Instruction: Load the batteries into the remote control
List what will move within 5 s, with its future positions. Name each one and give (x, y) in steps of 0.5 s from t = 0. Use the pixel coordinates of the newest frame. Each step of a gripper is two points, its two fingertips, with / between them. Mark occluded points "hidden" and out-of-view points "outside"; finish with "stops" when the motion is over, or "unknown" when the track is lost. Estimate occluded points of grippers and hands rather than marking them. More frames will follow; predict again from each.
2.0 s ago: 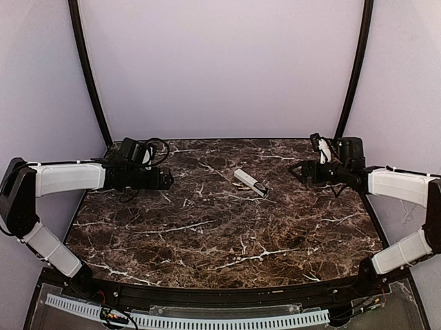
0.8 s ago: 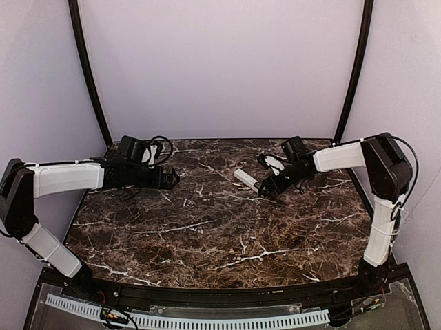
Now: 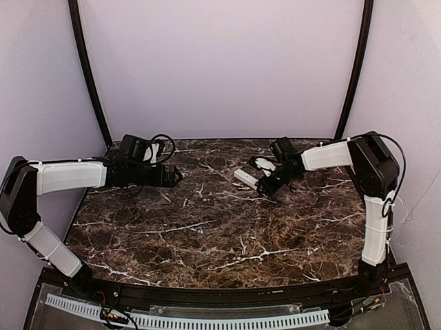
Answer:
white remote control: (251, 182) (251, 180) (248, 186) (245, 192) (241, 208) (240, 218) (241, 220) (240, 200) (240, 195) (244, 196) (243, 193)
white battery cover: (249, 180) (250, 179) (247, 185) (244, 191) (241, 206) (239, 216) (241, 220) (243, 198) (242, 195) (244, 196) (243, 193)
left gripper: (183, 178)/(182, 175) (186, 175)/(185, 171) (202, 196)/(197, 177) (217, 217)/(210, 184) (224, 222)/(222, 189) (227, 222)/(230, 199) (229, 223)/(231, 212) (228, 207)/(227, 197) (231, 205)/(227, 195) (236, 206)/(233, 196) (234, 207)/(229, 190)
right gripper: (257, 188)/(263, 195) (258, 186)/(262, 192) (258, 192)/(261, 198) (258, 199)/(261, 204) (255, 212)/(257, 218) (253, 220)/(255, 226) (254, 216)/(256, 221) (268, 179)/(272, 200) (268, 178)/(265, 203) (264, 182)/(258, 199) (259, 182)/(257, 193)

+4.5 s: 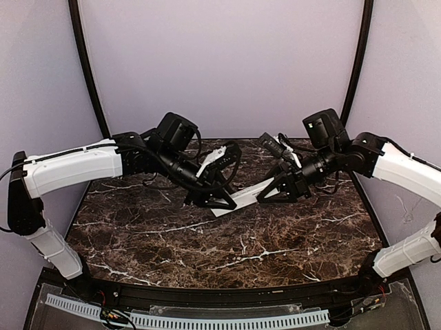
white remote control: (244, 197) (243, 193) (241, 189) (243, 188) (241, 184) (231, 175) (233, 184) (233, 185) (233, 187) stops
white battery cover: (244, 197) (243, 193) (241, 189) (243, 188) (241, 184) (233, 175) (234, 183) (234, 185) (234, 186) (233, 189) (229, 192)
left gripper: (236, 206)/(233, 196) (234, 207)/(229, 191) (232, 207)/(226, 185) (237, 202)/(232, 185) (235, 195)/(232, 184) (227, 188)/(222, 179) (229, 196)/(225, 186) (229, 198)/(225, 188) stops
right gripper: (265, 181)/(258, 199) (259, 182)/(257, 193) (254, 182)/(255, 188) (251, 183)/(253, 187) (254, 178)/(257, 184) (259, 170)/(263, 187) (258, 164)/(256, 186) (257, 167)/(253, 187) (256, 170)/(250, 188) (256, 172)/(248, 189) (257, 174)/(249, 191)

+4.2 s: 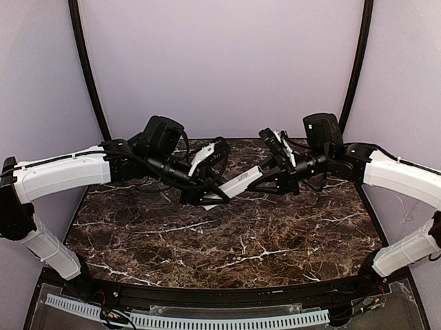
white remote control: (233, 188) (233, 189) (234, 191) (235, 193) (235, 194) (236, 196) (236, 198) (237, 199) (237, 201) stops
white battery cover: (234, 187) (231, 190) (228, 193) (225, 196) (222, 199) (219, 202) (216, 205) (212, 208) (209, 211) (206, 214) (203, 217)
left gripper: (229, 200)/(225, 190) (228, 200)/(224, 190) (227, 201)/(224, 190) (226, 201)/(224, 190) (225, 201)/(223, 190) (223, 202)/(223, 190) (222, 202)/(223, 190) (221, 202)/(222, 190) (220, 203)/(222, 190) stops
right gripper: (256, 171)/(248, 188) (256, 173)/(249, 190) (257, 174)/(250, 192) (257, 176)/(250, 193) (258, 177)/(251, 195) (259, 179)/(252, 197) (259, 180)/(253, 198) (260, 182)/(253, 200) (260, 183)/(254, 202) (261, 185)/(255, 203) (261, 186)/(256, 205)

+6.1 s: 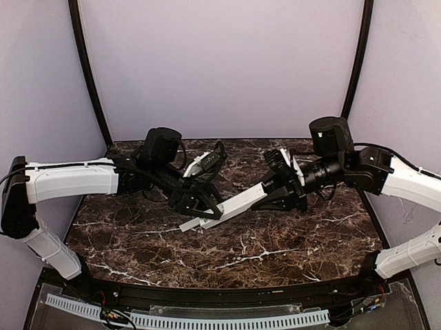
white remote control: (234, 206) (235, 193) (237, 181) (239, 173) (243, 170) (246, 170) (258, 170) (275, 175) (287, 179) stops
left gripper: (221, 216)/(223, 205) (225, 203)/(225, 194) (228, 190)/(226, 183) (231, 182)/(229, 176) (236, 180)/(233, 175) (241, 180)/(237, 174) (236, 172)/(230, 162) (233, 169)/(227, 160) (233, 178)/(234, 175) (233, 184)/(237, 180) (234, 187)/(238, 182)
right gripper: (259, 188)/(252, 208) (262, 176)/(253, 199) (265, 164)/(255, 189) (261, 156)/(255, 170) (257, 156)/(255, 163) (254, 156)/(253, 161) (264, 158)/(263, 161) (281, 163)/(281, 166) (292, 167)/(292, 170) (294, 167)/(294, 171) (296, 168)/(296, 171)

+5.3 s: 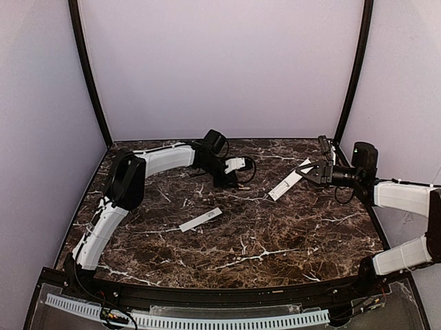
white remote control: (291, 179) (292, 180) (293, 180) (294, 180) (294, 180) (294, 180) (293, 181) (293, 184) (292, 187) stops
small battery: (238, 184) (238, 184) (238, 184) (236, 184) (226, 187) (211, 210) (204, 245) (205, 247) (205, 246) hidden hidden
left gripper: (234, 188)/(238, 183) (234, 186)/(236, 183) (236, 187)/(238, 184) (234, 186)/(236, 183) (224, 189)/(226, 186) (208, 212)/(211, 208) (201, 248)/(204, 244) (202, 251)/(205, 247) (203, 249)/(206, 244) (204, 250)/(208, 245) (208, 248)/(212, 243)
right gripper: (296, 168)/(296, 171) (297, 168)/(297, 172) (298, 168)/(298, 172) (299, 168)/(299, 172) (299, 168)/(299, 172) (300, 168)/(300, 172) (299, 170)/(299, 173) (298, 172)/(298, 176) (298, 175)/(298, 179) stops

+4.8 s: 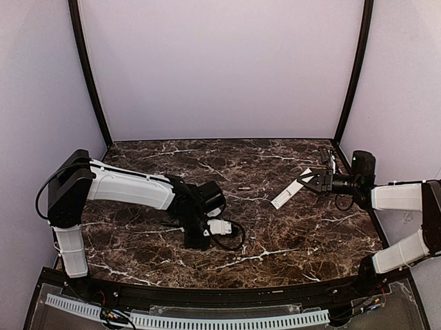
white remote control: (292, 188) (291, 189) (283, 187) (269, 185) (254, 186) (244, 190) (241, 193) (240, 202) (240, 204) (239, 204) (236, 205)
left gripper: (205, 250)/(208, 245) (214, 244)/(217, 240) (221, 240)/(223, 235) (218, 235)/(219, 231) (211, 226)/(211, 222) (216, 213)/(216, 209) (224, 214)/(225, 210) (228, 218)/(229, 214) stops
right gripper: (297, 177)/(297, 181) (296, 178)/(296, 182) (287, 175)/(287, 179) (274, 172)/(274, 176) (258, 173)/(258, 176) (247, 177)/(247, 181) (243, 180)/(243, 185) (243, 190)/(243, 193) (242, 191)/(243, 195) stops

